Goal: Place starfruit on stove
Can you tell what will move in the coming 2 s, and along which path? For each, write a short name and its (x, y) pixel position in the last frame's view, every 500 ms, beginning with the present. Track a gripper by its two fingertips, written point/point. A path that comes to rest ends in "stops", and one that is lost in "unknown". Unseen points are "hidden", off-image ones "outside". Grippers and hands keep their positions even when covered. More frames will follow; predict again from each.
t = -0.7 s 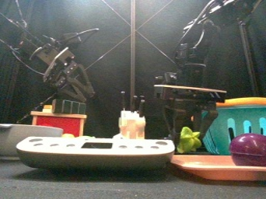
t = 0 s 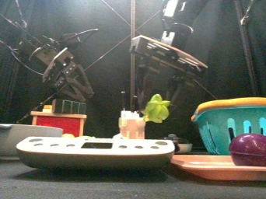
green starfruit: (157, 109) (127, 101) (112, 109) (115, 119) (116, 123)
robot's left gripper: (83, 95)/(92, 90) (80, 93)/(88, 87) stops
robot's right gripper: (141, 100)/(166, 108) (111, 91)/(142, 101) (94, 96)/(129, 107) (97, 108)/(133, 117) (98, 112)/(140, 121)

